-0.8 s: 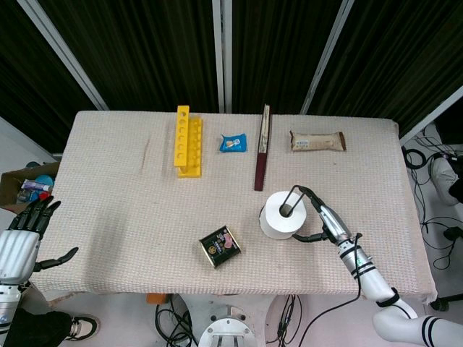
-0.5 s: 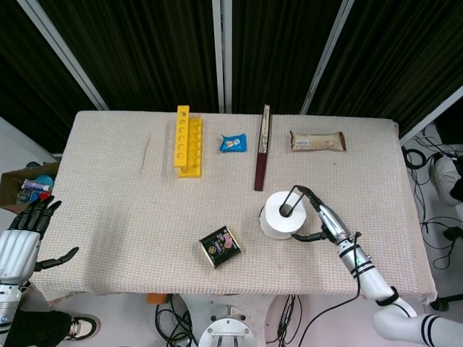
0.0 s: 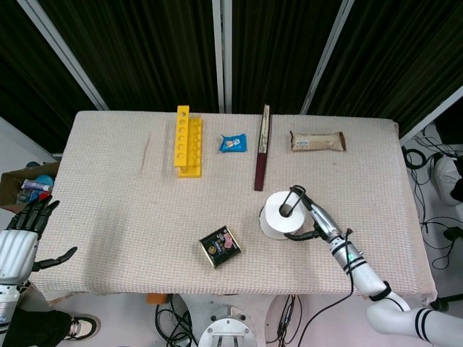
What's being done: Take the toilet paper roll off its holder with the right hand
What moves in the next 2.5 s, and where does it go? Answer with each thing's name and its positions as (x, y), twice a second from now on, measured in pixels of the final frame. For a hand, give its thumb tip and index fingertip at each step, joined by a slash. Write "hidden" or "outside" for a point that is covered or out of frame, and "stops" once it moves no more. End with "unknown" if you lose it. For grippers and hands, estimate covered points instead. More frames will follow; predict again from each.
white toilet paper roll: (283, 215) (284, 212) (290, 202) (304, 192) (331, 196) (335, 210)
black wire roll holder: (281, 213) (281, 213) (276, 209) (264, 214) (258, 217) (258, 216)
right robot hand: (284, 234)/(291, 189) (285, 230)/(291, 187) (292, 224)/(300, 176) (308, 220)/(323, 162) (333, 226)/(351, 167) (336, 235)/(346, 185)

